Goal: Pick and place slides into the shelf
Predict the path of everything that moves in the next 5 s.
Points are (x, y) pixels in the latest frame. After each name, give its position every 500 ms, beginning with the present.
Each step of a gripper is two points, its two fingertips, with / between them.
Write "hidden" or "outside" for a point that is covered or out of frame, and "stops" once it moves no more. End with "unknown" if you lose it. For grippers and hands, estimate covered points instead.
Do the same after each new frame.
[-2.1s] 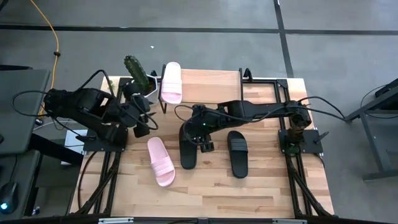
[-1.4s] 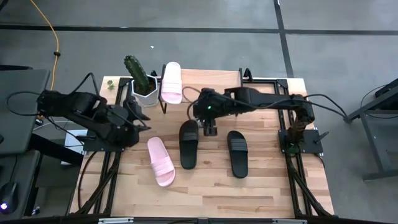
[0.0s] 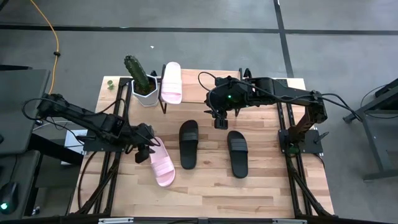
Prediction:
pink slide: (161, 162) (161, 162) (161, 162) (161, 162) (161, 162) (162, 162) (163, 163) (168, 164) (174, 161) (178, 151) (180, 138)
robot's left gripper: (154, 147)/(154, 153) (155, 151)/(155, 157) (157, 156)/(157, 162) (160, 160)/(160, 166) (162, 163)/(161, 169) (162, 166)/(162, 167) (163, 167)/(163, 167) (166, 168)/(166, 168) (171, 167)/(171, 167) (177, 154)/(177, 154) (180, 131)/(180, 131)
robot's right gripper: (204, 112)/(205, 103) (204, 112)/(205, 104) (204, 117)/(204, 108) (204, 117)/(204, 109) (204, 118)/(204, 109) (204, 118)/(203, 110) (203, 118)/(203, 110) (204, 117)/(204, 108) (206, 123)/(205, 114) (213, 123)/(212, 114) (213, 124)/(210, 117)

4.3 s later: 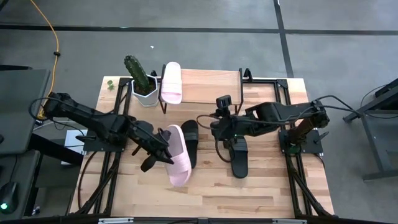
pink slide: (178, 156) (179, 143) (180, 131) (181, 124) (180, 125) (180, 126) (179, 128) (178, 132) (180, 132) (183, 129) (185, 121)
robot's left gripper: (174, 163)/(174, 163) (180, 139)/(180, 139) (179, 125)/(179, 125) (176, 128)/(176, 128) (176, 129)/(175, 129) (175, 129)/(175, 129) (175, 135)/(175, 135) (175, 137)/(175, 137) (177, 134)/(177, 135) (182, 118)/(181, 124) (173, 97)/(174, 107)
robot's right gripper: (212, 124)/(210, 115) (214, 123)/(213, 115) (211, 128)/(209, 121) (204, 142)/(201, 137) (197, 149)/(193, 145) (193, 151)/(189, 147) (189, 152)/(185, 147) (187, 151)/(184, 148) (186, 149)/(186, 149) (188, 146)/(188, 146) (190, 136)/(190, 136)

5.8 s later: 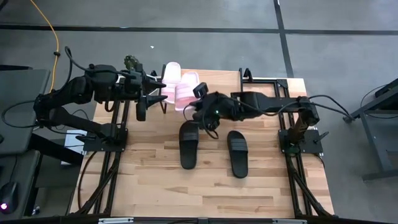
pink slide: (187, 92) (187, 83) (189, 77) (190, 74) (190, 69) (190, 64) (188, 69) (187, 73) (189, 75) (193, 76) (196, 78)
robot's right gripper: (191, 106)/(191, 105) (191, 93)/(191, 93) (193, 84)/(193, 84) (194, 82)/(194, 81) (192, 80)/(192, 79) (196, 71)/(196, 70) (193, 73)/(192, 73) (189, 82)/(189, 82) (192, 84)/(192, 84) (201, 85)/(201, 85) (201, 91)/(201, 91)

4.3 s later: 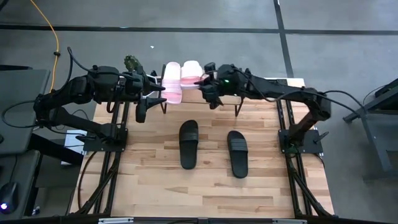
pink slide: (192, 75) (195, 77) (198, 79) (194, 82) (191, 86) stops
robot's right gripper: (195, 84)/(195, 84) (203, 89)/(203, 88) (200, 91)/(200, 91) (196, 95)/(196, 95) (194, 97)/(194, 97) (195, 96)/(195, 96) (192, 99)/(192, 99) (192, 101)/(191, 98) (193, 106)/(192, 99) (191, 113)/(189, 105) (192, 119)/(190, 110)

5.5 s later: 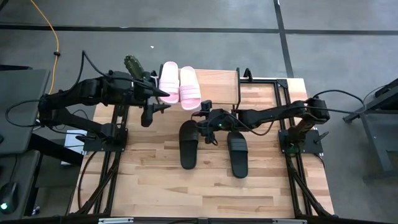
robot's left gripper: (170, 96)/(171, 105) (171, 102)/(172, 111) (173, 111)/(174, 119) (180, 129)/(180, 138) (185, 133)/(185, 141) (187, 137)/(187, 145) (191, 140)/(190, 147) (190, 138)/(190, 145) (190, 136)/(190, 144) (190, 131)/(190, 138) (191, 134)/(191, 141)
robot's right gripper: (193, 125)/(192, 116) (201, 131)/(200, 122) (205, 131)/(206, 121) (211, 122)/(213, 112) (212, 117)/(217, 108) stops

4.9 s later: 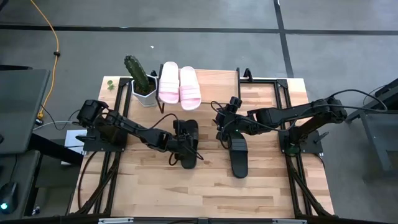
black slide: (188, 144) (188, 144) (189, 144) (189, 143) (189, 141) (190, 138) (194, 131) (198, 120) (199, 113) (198, 109) (198, 104)
robot's left gripper: (190, 133)/(191, 141) (191, 130)/(192, 137) (191, 130)/(192, 137) (192, 134)/(192, 135) (192, 134)/(192, 134) (193, 128)/(193, 128) (195, 120)/(195, 120) (201, 108)/(201, 108) (195, 85)/(195, 85) (195, 85)/(195, 85) (198, 87)/(198, 88)
robot's right gripper: (213, 119)/(216, 110) (213, 119)/(216, 110) (213, 119)/(216, 110) (213, 119)/(216, 110) (213, 119)/(216, 110) (213, 119)/(216, 109) (221, 112)/(225, 102) (227, 112)/(230, 102) (227, 118)/(230, 107) (225, 120)/(228, 109) (215, 125)/(217, 115)

